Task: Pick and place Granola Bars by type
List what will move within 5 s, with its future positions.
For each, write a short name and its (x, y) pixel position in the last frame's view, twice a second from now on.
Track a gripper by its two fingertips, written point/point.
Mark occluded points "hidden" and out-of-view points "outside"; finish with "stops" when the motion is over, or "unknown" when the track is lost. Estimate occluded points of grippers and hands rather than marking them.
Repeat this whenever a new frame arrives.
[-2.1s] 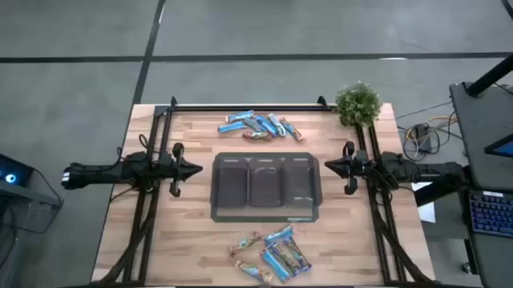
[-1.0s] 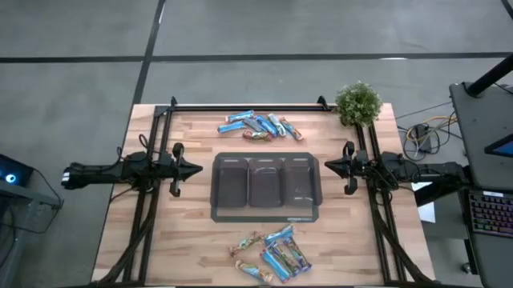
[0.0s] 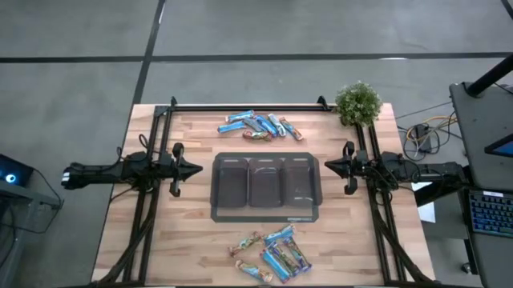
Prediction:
robot's left gripper: (204, 170)/(204, 170) (204, 170)/(204, 170) (204, 170)/(204, 170) (204, 170)/(204, 170) (203, 168)/(203, 168) (200, 165)/(200, 165) (196, 159)/(196, 159) (193, 153)/(193, 153) (196, 147)/(196, 147) (205, 145)/(205, 145) (212, 145)/(212, 145)
robot's right gripper: (324, 164)/(324, 164) (325, 163)/(325, 163) (325, 163)/(325, 163) (325, 163)/(325, 163) (325, 163)/(325, 163) (326, 161)/(326, 161) (332, 155)/(332, 155) (340, 150)/(340, 150) (335, 143)/(335, 143) (323, 139)/(323, 139) (317, 138)/(317, 138)

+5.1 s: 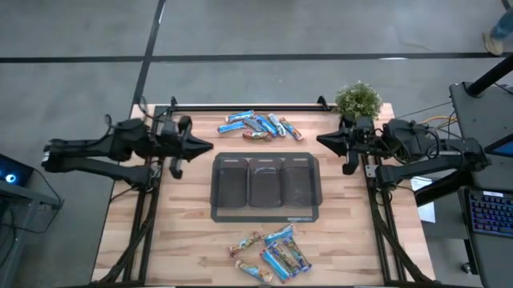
robot's left gripper: (215, 146)/(215, 146) (215, 144)/(215, 144) (218, 141)/(218, 141) (220, 142)/(220, 142) (220, 142)/(220, 142) (220, 138)/(220, 138) (220, 138)/(220, 138) (222, 138)/(222, 138) stops
robot's right gripper: (316, 138)/(316, 138) (312, 135)/(312, 135) (304, 131)/(304, 131) (303, 132)/(303, 132) (303, 132)/(303, 132) (303, 131)/(303, 131) (303, 131)/(303, 131) (303, 131)/(303, 131) (304, 122)/(304, 122) (301, 113)/(306, 107) (294, 107)/(301, 99)

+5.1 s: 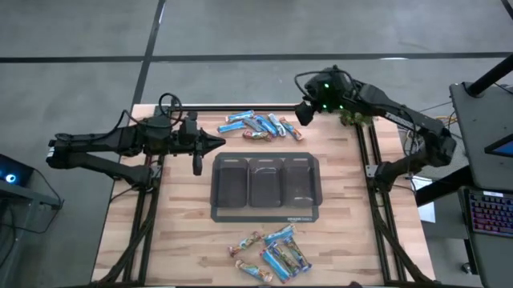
granola bar in brown and blue wrapper: (291, 129) (291, 129) (291, 129) (291, 129) (291, 129) (291, 129) (291, 129) (291, 128) (293, 127) (297, 121) (304, 113)
robot's right gripper: (294, 106)/(302, 99) (290, 112)/(297, 106) (289, 121)/(295, 114) (288, 128)/(294, 122) (290, 134)/(296, 127) (290, 136)/(296, 129) (290, 137)/(296, 131) (292, 135)/(294, 132) (293, 135)/(294, 133) (297, 127)/(298, 126) (305, 120)/(306, 119)

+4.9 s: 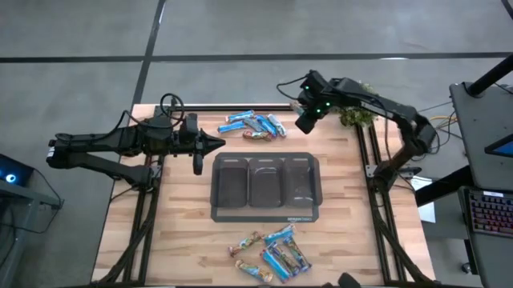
granola bar in brown and blue wrapper: (302, 113) (306, 119) (302, 132) (298, 149) (299, 165) (300, 175) (302, 182) (302, 184) (303, 186) stops
robot's right gripper: (304, 120)/(305, 119) (307, 124)/(308, 123) (304, 139)/(305, 137) (300, 161)/(301, 159) (301, 174)/(303, 173) (305, 182)/(307, 181) (297, 190)/(299, 190) (302, 191)/(303, 191) stops

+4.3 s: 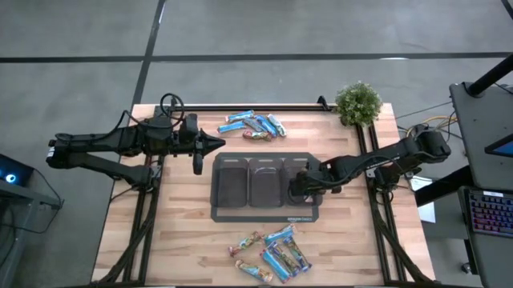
robot's left gripper: (225, 141)/(225, 141) (225, 141)/(225, 141) (225, 141)/(225, 141) (225, 141)/(225, 141) (225, 141)/(225, 141) (225, 141)/(225, 141) (226, 138)/(226, 138) (223, 131)/(224, 136) (217, 126)/(219, 134) (216, 126)/(219, 134) (219, 134)/(221, 142)
robot's right gripper: (304, 192)/(306, 192) (304, 193)/(306, 193) (304, 192)/(306, 192) (302, 192)/(308, 192) (301, 192)/(308, 192) (304, 192)/(304, 192) (288, 186)/(288, 186) (277, 166)/(277, 166) (292, 151)/(292, 151) (303, 141)/(303, 141) (303, 142)/(303, 142)

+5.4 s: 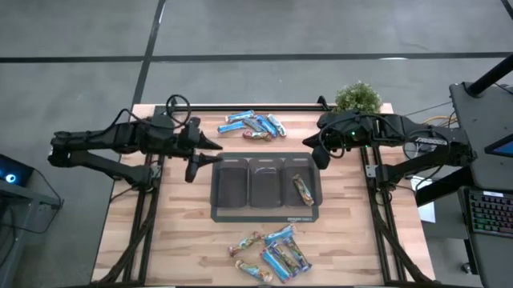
robot's left gripper: (222, 149)/(222, 158) (226, 183)/(224, 192) (227, 210)/(225, 219) (227, 230)/(226, 239) (241, 239)/(242, 248) (242, 242)/(245, 251) (241, 247)/(246, 254) (242, 248)/(246, 255) (239, 246)/(243, 253) (235, 246)/(239, 253) (237, 239)/(240, 247)

